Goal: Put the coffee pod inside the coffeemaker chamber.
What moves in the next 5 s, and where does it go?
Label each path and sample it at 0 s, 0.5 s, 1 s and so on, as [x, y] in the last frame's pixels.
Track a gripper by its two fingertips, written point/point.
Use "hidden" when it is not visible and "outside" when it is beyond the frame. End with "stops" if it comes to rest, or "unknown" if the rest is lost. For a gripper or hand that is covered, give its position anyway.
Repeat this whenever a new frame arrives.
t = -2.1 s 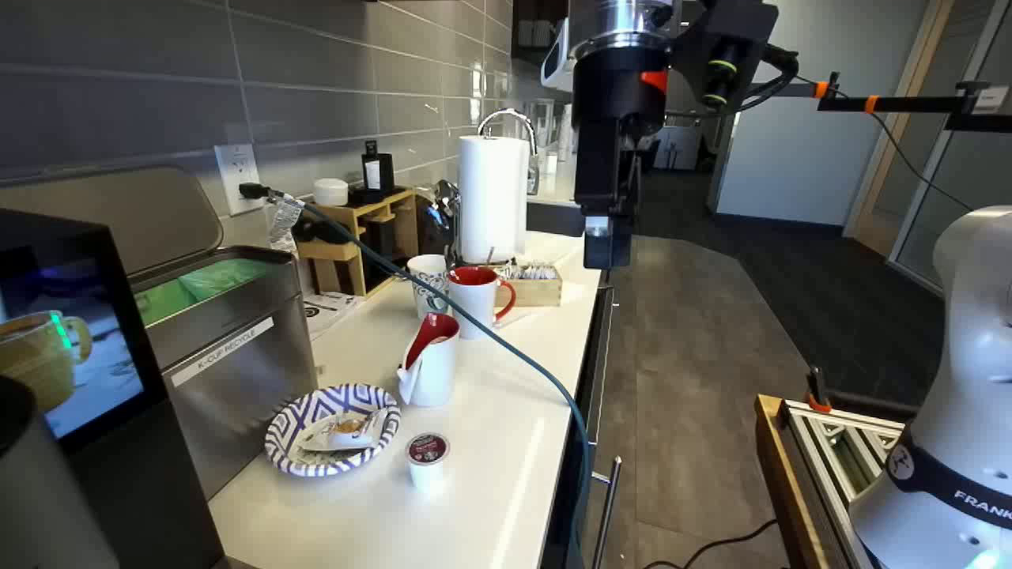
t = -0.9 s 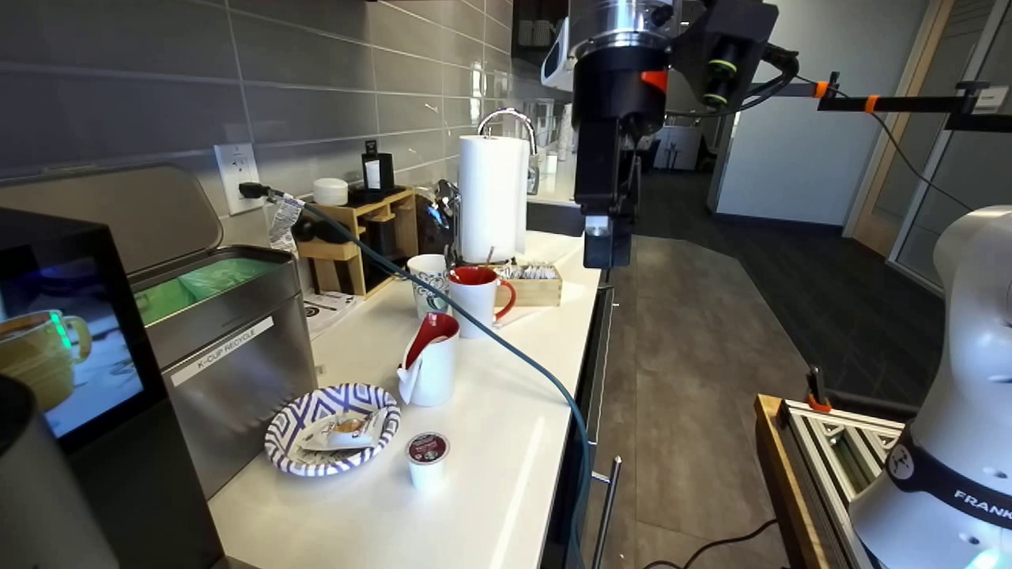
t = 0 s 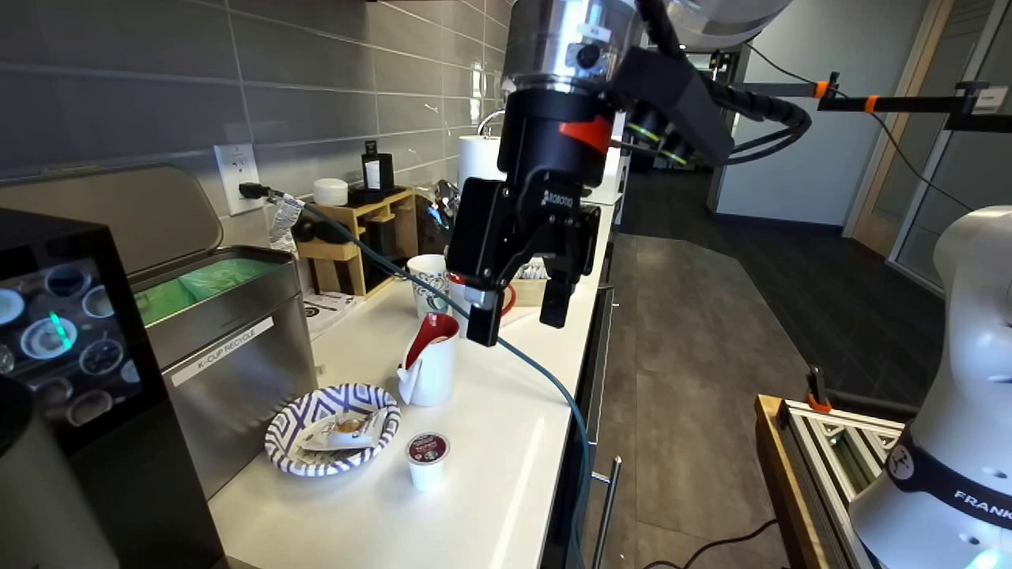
gripper: [550, 325]/[487, 342] [535, 326]/[473, 347] [496, 301]/[446, 332] [487, 328]/[453, 370] [474, 339]/[441, 385] [455, 368]/[422, 423] [460, 413]/[428, 477] [461, 414]/[427, 476] [461, 403]/[424, 460] [455, 404]/[415, 459] [451, 413]/[414, 464]

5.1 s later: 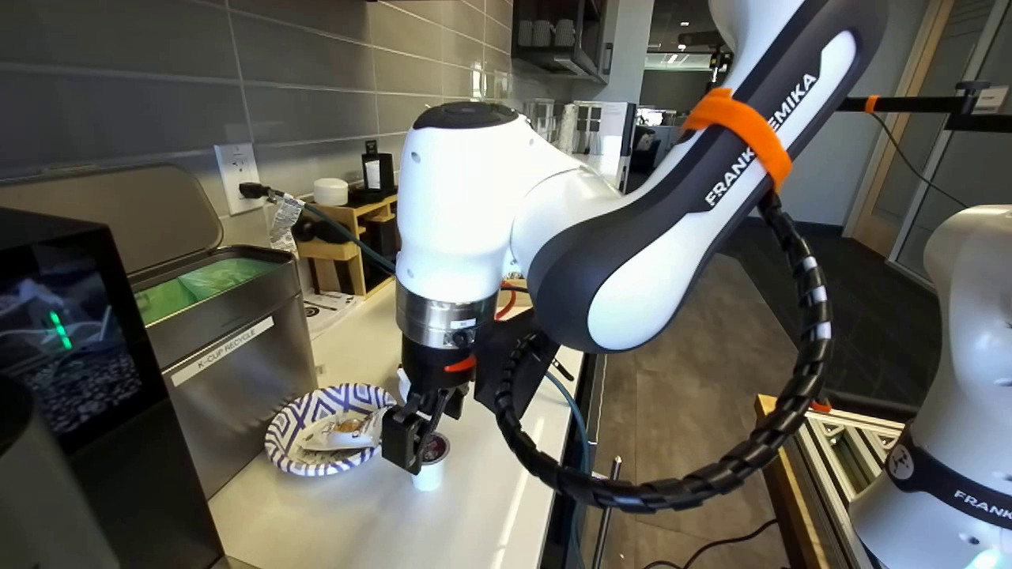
white coffee pod: [427, 462] [427, 462] [427, 462] [427, 462] [427, 462] [427, 460] [431, 454] [431, 399] [415, 302] [389, 201] [362, 142]
gripper: [450, 415]/[413, 466] [442, 422]/[406, 471] [445, 420]/[409, 468] [442, 429]/[408, 477] [443, 427]/[409, 471] [440, 431]/[413, 465] [440, 426]/[416, 457] [443, 388]/[428, 420] [423, 268]/[415, 294] [385, 148]/[395, 170] [382, 127]/[397, 148]

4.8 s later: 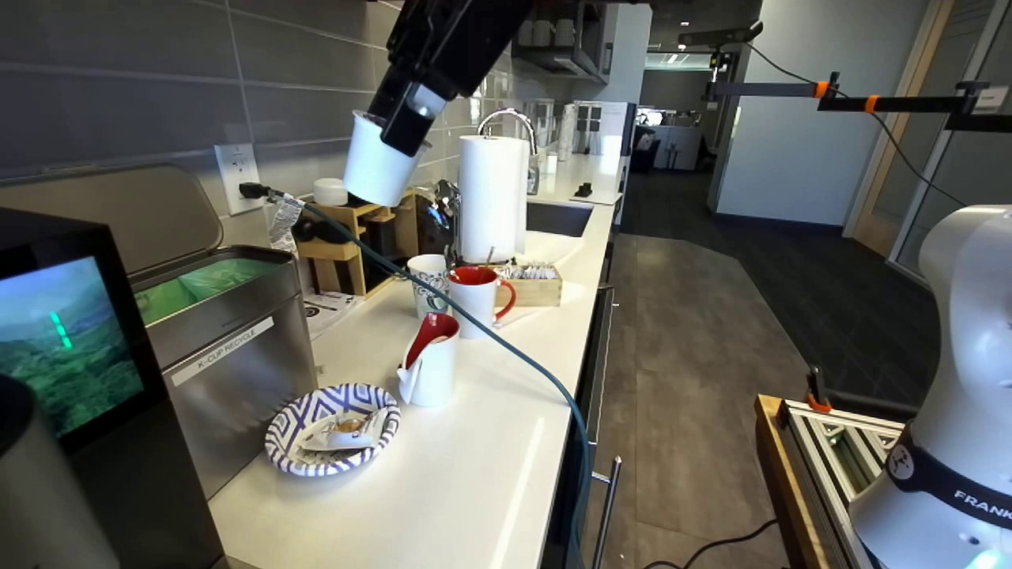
white coffee pod: [381, 160] [332, 117] hidden hidden hidden hidden [10, 89] hidden hidden hidden hidden
gripper: [382, 126]/[397, 147] [337, 85]/[356, 109] outside outside outside outside outside outside outside outside outside

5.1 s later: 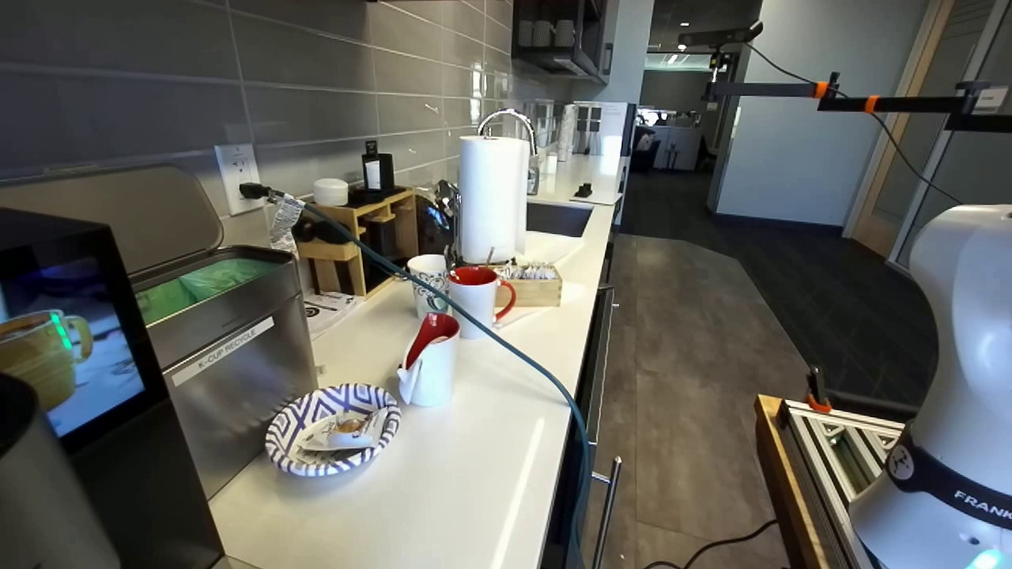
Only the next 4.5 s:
gripper: outside outside outside outside outside outside outside [54, 190]/outside outside [427, 66]/outside

